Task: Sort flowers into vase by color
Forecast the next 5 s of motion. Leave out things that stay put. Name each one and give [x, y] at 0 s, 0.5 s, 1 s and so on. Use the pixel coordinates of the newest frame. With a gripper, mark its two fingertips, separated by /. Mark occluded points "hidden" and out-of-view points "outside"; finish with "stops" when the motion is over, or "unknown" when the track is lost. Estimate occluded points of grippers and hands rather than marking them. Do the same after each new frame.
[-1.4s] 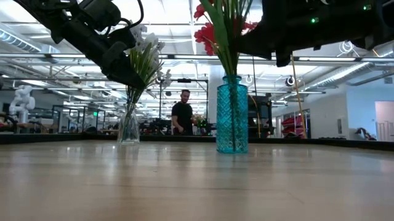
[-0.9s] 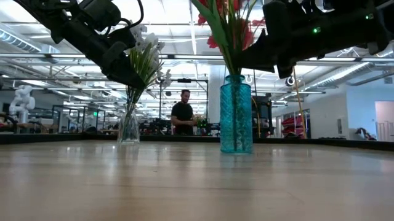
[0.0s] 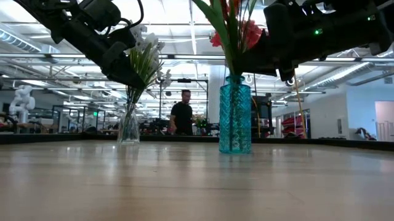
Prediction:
turquoise textured glass vase: [235, 115] [232, 115] [227, 114] [219, 114] stops
red flowers with green stems: [233, 52] [229, 50] [225, 50] [217, 48] stops
robot's left gripper: [143, 88]/[144, 86] [143, 88]/[144, 86] [143, 88]/[144, 86] [143, 88]/[144, 86] [143, 88]/[144, 86] [143, 88]/[144, 86] [143, 88]/[144, 86] [144, 87]/[145, 85] [137, 67]/[136, 63] [124, 58]/[120, 48] [113, 46]/[107, 36]
robot's right gripper: [231, 66]/[234, 69] [229, 61]/[233, 66] [229, 61]/[231, 64] [217, 60]/[221, 63] [216, 56]/[221, 60] [222, 57]/[225, 60] [239, 53]/[242, 57] [258, 37]/[259, 41] [287, 76]/[286, 78] [290, 76]/[288, 80] [303, 61]/[299, 67]

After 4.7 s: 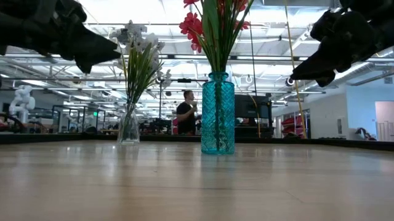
robot's left gripper: [121, 55]/[117, 46] [107, 49]/[97, 38] [111, 48]/[104, 39] [102, 57]/[94, 49] [100, 66]/[93, 59] stops
robot's right gripper: [293, 73]/[290, 78] [309, 70]/[305, 76] [308, 64]/[304, 71] [313, 62]/[309, 69] [316, 70]/[313, 77] [308, 59]/[304, 65] [313, 61]/[307, 67] stops

